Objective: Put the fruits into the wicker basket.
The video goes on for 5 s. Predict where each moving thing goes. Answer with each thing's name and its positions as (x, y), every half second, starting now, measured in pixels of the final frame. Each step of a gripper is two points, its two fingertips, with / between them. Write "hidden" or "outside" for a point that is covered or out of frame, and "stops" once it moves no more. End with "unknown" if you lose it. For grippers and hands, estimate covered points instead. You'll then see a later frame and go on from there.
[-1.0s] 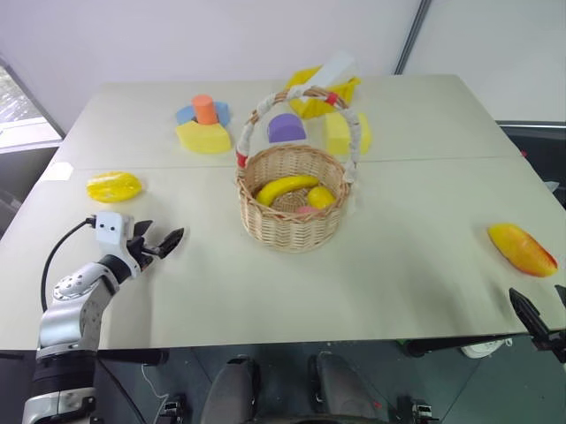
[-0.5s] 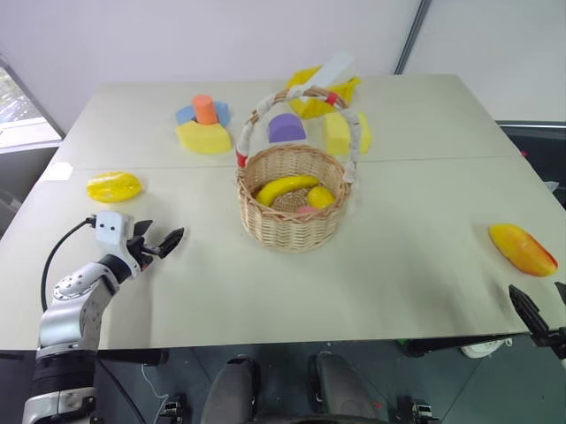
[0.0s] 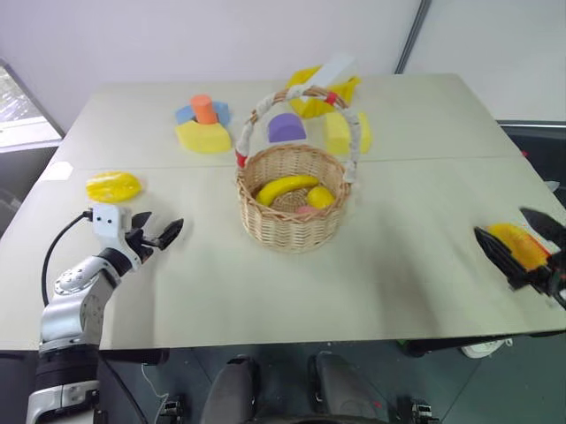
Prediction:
yellow starfruit: (114, 186) (114, 186) (114, 186) (114, 186) (112, 185) (115, 170) (218, 150) (282, 183) (292, 189) stops
red and yellow mango: (522, 250) (522, 250) (522, 250) (522, 250) (522, 250) (522, 250) (522, 250) hidden hidden (517, 247) (488, 237)
left gripper: (152, 212)/(184, 219) (129, 186)/(163, 189) (94, 180)/(127, 189) (97, 178)/(119, 200) (103, 178)/(119, 198) (105, 163)/(122, 179) (209, 151)/(221, 170) (268, 144)/(293, 170) (310, 176)/(330, 211) (341, 214)/(356, 259) (314, 204)/(329, 246)
right gripper: (474, 227)/(520, 208) (323, 230)/(345, 183) (293, 233)/(312, 185) (279, 231)/(301, 184) (276, 231)/(298, 182) (275, 231)/(298, 181) (306, 202)/(328, 153) (352, 206)/(382, 168) (434, 228)/(466, 202) (501, 258)/(525, 237) (475, 248)/(495, 225)

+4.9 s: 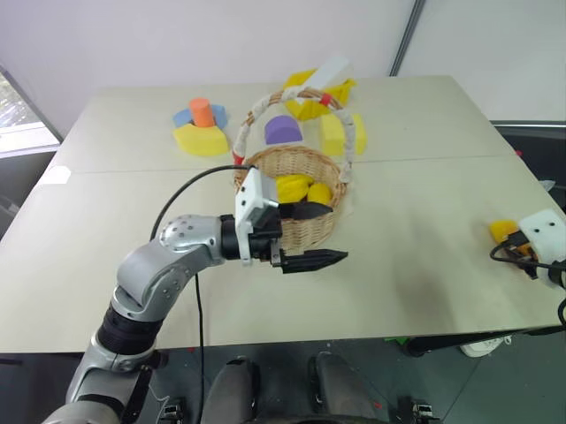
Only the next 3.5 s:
yellow starfruit: (290, 190) (290, 190) (290, 190) (290, 190) (290, 190) (339, 168) (424, 159) (444, 160)
red and yellow mango: (521, 246) (356, 198) (312, 191) (294, 191) (293, 193) (341, 173) (434, 163) (454, 162)
wicker basket: (294, 181) (294, 181) (294, 181) (294, 181) (294, 181) (354, 157) (442, 149) (463, 150)
left gripper: (333, 209)/(348, 254) (235, 185)/(253, 215) (229, 183)/(249, 212) (238, 185)/(259, 212) (247, 184)/(268, 209) (253, 179)/(273, 206) (266, 176)/(285, 203) (236, 189)/(257, 210)
right gripper: (508, 255)/(528, 236) (345, 216)/(363, 183) (296, 195)/(317, 154) (310, 178)/(340, 147) (330, 167)/(355, 156) (398, 152)/(412, 145) (483, 154)/(497, 147) (490, 194)/(525, 182)

